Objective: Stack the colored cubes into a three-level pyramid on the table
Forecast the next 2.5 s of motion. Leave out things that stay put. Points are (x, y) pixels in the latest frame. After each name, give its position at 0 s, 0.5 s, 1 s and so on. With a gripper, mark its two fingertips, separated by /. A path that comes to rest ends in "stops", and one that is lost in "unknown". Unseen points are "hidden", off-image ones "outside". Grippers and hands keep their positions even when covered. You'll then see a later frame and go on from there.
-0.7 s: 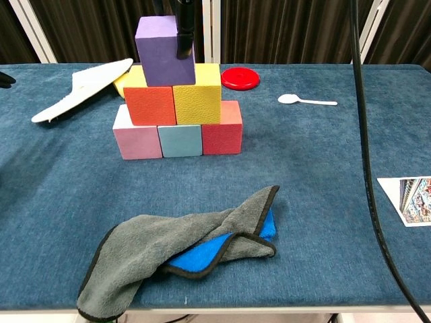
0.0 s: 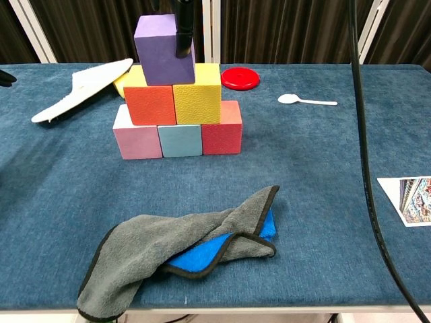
right gripper: (181, 57)/(163, 31) (180, 58)/(163, 32) (183, 60)/(168, 32) (185, 61)/(176, 29) outside outside

